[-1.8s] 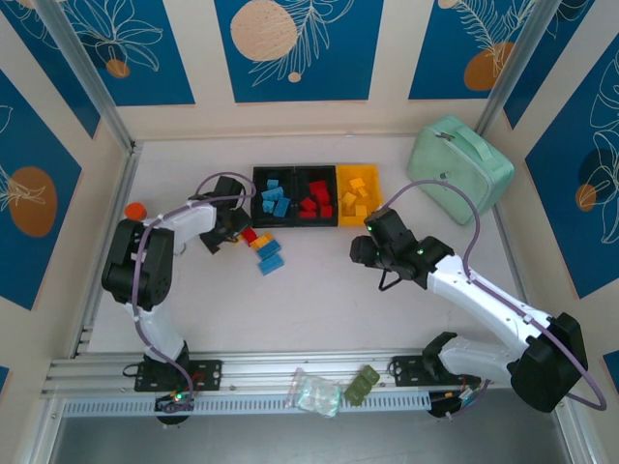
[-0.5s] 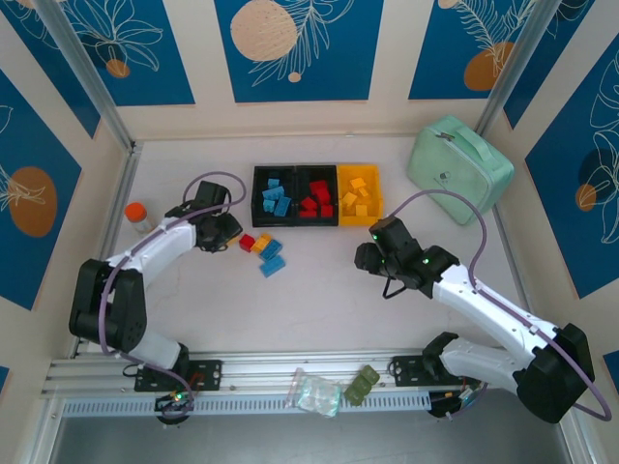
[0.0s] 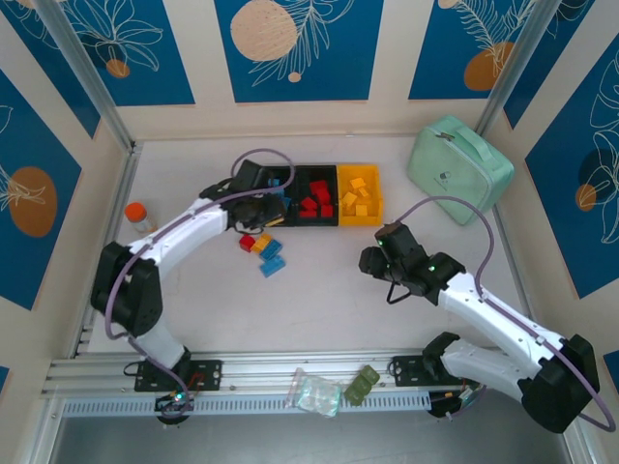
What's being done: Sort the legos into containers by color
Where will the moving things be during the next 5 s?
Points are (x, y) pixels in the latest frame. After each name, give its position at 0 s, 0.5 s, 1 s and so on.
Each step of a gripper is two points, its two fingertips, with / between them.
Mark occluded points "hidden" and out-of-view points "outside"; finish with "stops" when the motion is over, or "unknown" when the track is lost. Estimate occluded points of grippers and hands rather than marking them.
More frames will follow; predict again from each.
long yellow lego brick: (274, 221) (333, 207) (358, 201) (368, 201) stops
robot's left gripper: (265, 218)/(279, 212) (325, 203)/(340, 201) (352, 195)/(366, 195) (350, 191)/(373, 191) (328, 198)/(352, 200) (268, 229)/(293, 231) (228, 246)/(254, 240) (232, 246)/(256, 240) (235, 242)/(248, 240) (237, 234)/(249, 232) (283, 211)/(295, 210)
robot's right gripper: (368, 259)/(384, 262) (387, 264)/(403, 271) (388, 272)/(405, 279) (389, 274)/(405, 282) (377, 272)/(394, 278) (352, 266)/(370, 269) (337, 267)/(355, 268) (338, 267)/(355, 267) (338, 266)/(356, 267) (340, 265)/(357, 267) (356, 266)/(374, 268)

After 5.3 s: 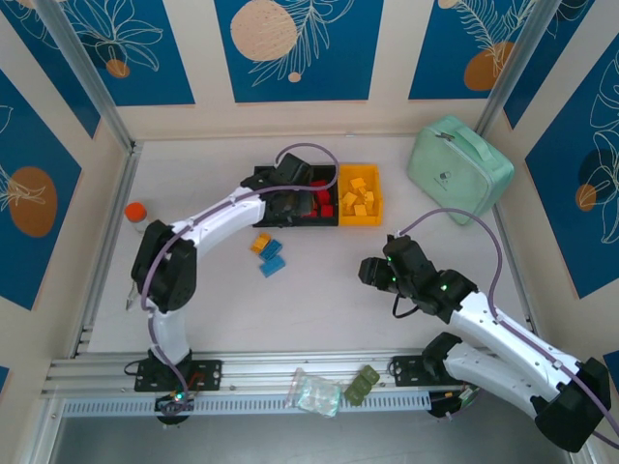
light blue lego brick: (272, 266) (272, 266) (272, 266) (272, 266) (272, 266) hidden hidden hidden hidden (271, 208) hidden
robot's left gripper: (295, 205)/(306, 205) (304, 197)/(321, 197) (292, 198)/(315, 199) (240, 239)/(264, 237) (210, 278)/(234, 268) (208, 287)/(230, 274) (209, 289)/(231, 276) (216, 286)/(237, 273) stops
robot's right gripper: (366, 268)/(384, 271) (368, 269)/(385, 273) (363, 270)/(381, 273) (322, 265)/(345, 263) (276, 268)/(301, 258) (263, 273)/(286, 259) (268, 274)/(284, 263) (264, 230)/(282, 221) (264, 200)/(282, 193) (263, 199)/(284, 190) (269, 217)/(291, 207)

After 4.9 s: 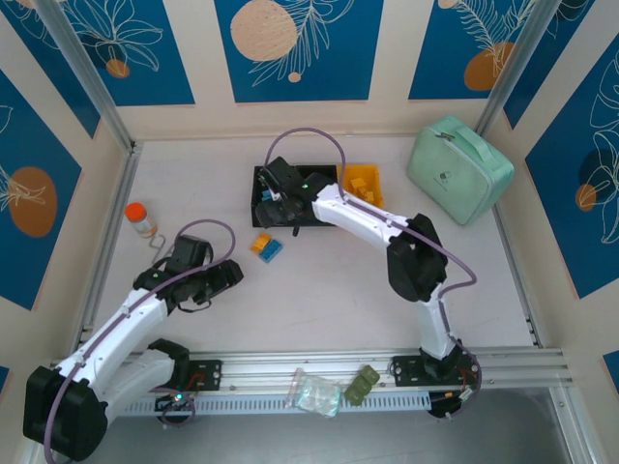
blue lego brick: (271, 250) (271, 250) hidden hidden hidden hidden hidden hidden (268, 204) (268, 204) hidden
robot's left gripper: (216, 288)/(237, 275) (216, 289)/(237, 276) (215, 289)/(237, 276) (215, 290)/(237, 277) (217, 288)/(238, 276) (224, 281)/(244, 269) (228, 278)/(247, 267) (230, 278)/(249, 268) (239, 259)/(261, 255) (241, 244)/(265, 245) (256, 245)/(269, 246)
robot's right gripper: (269, 216)/(291, 206) (267, 240)/(290, 227) (262, 252)/(283, 237) (264, 259)/(281, 245) (267, 246)/(283, 234) (263, 202)/(280, 191) (261, 201)/(282, 189) (275, 211)/(298, 199) (312, 256)/(335, 248) (328, 267)/(350, 262) (331, 272)/(353, 269)

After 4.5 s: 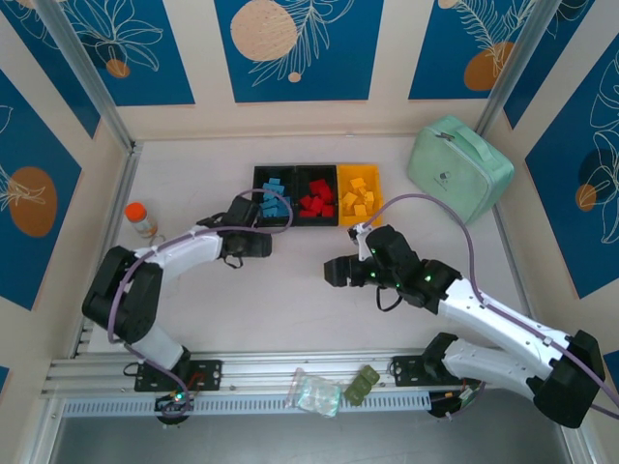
robot's left gripper: (239, 246)/(264, 247) (255, 244)/(270, 246) (262, 247)/(270, 248) (301, 224)/(309, 226) (340, 208)/(348, 209) (356, 197)/(364, 199) (348, 195)/(370, 202) (321, 198)/(349, 207) (262, 216)/(296, 224) (193, 219)/(230, 218) (173, 227)/(208, 226)
robot's right gripper: (327, 267)/(349, 262) (331, 272)/(353, 268) (334, 271)/(356, 268) (368, 265)/(391, 271) (381, 273)/(402, 282) (384, 278)/(405, 288) (382, 279)/(403, 289) (374, 276)/(397, 284) (355, 252)/(386, 257) (361, 221)/(396, 220) (390, 222)/(425, 220)

